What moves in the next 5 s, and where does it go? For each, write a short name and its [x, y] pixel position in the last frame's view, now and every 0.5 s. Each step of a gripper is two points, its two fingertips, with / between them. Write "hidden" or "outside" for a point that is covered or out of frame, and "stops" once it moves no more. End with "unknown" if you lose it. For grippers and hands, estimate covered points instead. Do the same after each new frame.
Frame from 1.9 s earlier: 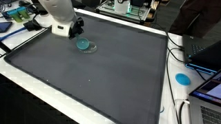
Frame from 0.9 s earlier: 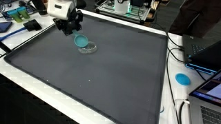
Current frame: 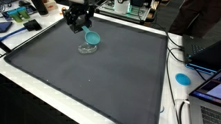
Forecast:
teal measuring scoop: [91, 36] [102, 40] [108, 44] [110, 49] [110, 52] [109, 54] [108, 57] [106, 59] [101, 60] [91, 59] [73, 55]
gripper: [75, 27]/[84, 24] [86, 31]/[94, 27] [93, 34]/[101, 31] [96, 38]/[104, 36] [97, 41]/[105, 39] [96, 44]/[105, 41] [95, 46]/[103, 43] [92, 47]/[101, 45] [88, 49]/[97, 45] [80, 48]/[90, 44] [69, 46]/[79, 42]

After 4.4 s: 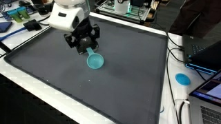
teal measuring scoop: [94, 59] [76, 56] [62, 53] [56, 51] [56, 47] [59, 42] [62, 37] [65, 35] [68, 35] [70, 36] [71, 38]
gripper: [82, 49]/[91, 45] [71, 46]/[81, 42] [64, 45]/[72, 41] [64, 45]/[71, 40] [65, 43]/[71, 39] [67, 39]/[73, 34] [70, 36]/[77, 31] [73, 35]/[79, 30] [75, 35]/[81, 30] [76, 35]/[83, 30] [77, 36]/[84, 32]

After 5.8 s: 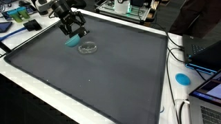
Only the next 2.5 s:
teal measuring scoop: [73, 40] [73, 40] [74, 37] [75, 32] [76, 26] [78, 21]
gripper: [78, 38]/[85, 34] [78, 38]/[85, 33] [76, 33]/[84, 29] [74, 25]/[83, 22] [74, 17]/[84, 15] [74, 13]/[84, 10]

